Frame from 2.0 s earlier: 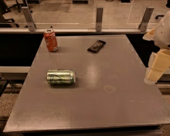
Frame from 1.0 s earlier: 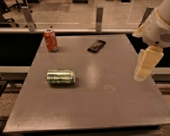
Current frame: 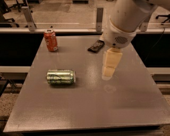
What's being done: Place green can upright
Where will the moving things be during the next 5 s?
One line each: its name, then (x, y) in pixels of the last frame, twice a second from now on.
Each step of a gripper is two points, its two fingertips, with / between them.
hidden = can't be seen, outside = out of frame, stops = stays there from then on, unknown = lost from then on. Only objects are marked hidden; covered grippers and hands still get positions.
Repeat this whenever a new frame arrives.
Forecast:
green can: (61, 77) (61, 77) (61, 77) (61, 77) (61, 77) (61, 77) (61, 77) (61, 72) (61, 67) (60, 62) (60, 56)
robot gripper: (106, 78)/(101, 39) (93, 81)/(87, 43) (80, 84)/(75, 48) (73, 87)/(69, 53) (69, 90)/(65, 60) (69, 90)/(66, 64) (68, 85)/(66, 70) (69, 79)/(68, 65) (71, 73)/(66, 59) (72, 66)/(63, 53) (73, 59)/(61, 46)

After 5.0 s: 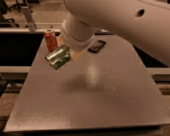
green can: (60, 56) (60, 56) (62, 54) (68, 50) (69, 48) (69, 48) (67, 49) (66, 49) (67, 49) (70, 50) (75, 50)
robot gripper: (73, 59)/(61, 46) (73, 58)/(59, 45) (75, 54)/(61, 43) (80, 48)/(64, 38) (80, 44)/(64, 37) (78, 43)/(61, 39) (74, 42)/(58, 42) (72, 42)/(57, 43) (73, 42)/(58, 45) (77, 44)/(61, 46) (81, 44)/(66, 47)

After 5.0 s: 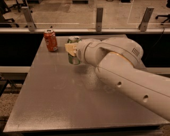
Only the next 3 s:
green can: (75, 50) (74, 51) (73, 52) (72, 55) (70, 56) stops
robot gripper: (81, 44)/(66, 47) (81, 45)/(65, 47) (79, 46)/(64, 48) (79, 47)/(63, 50) (78, 48)/(61, 51) (78, 49)/(61, 52) (78, 49)/(61, 52)

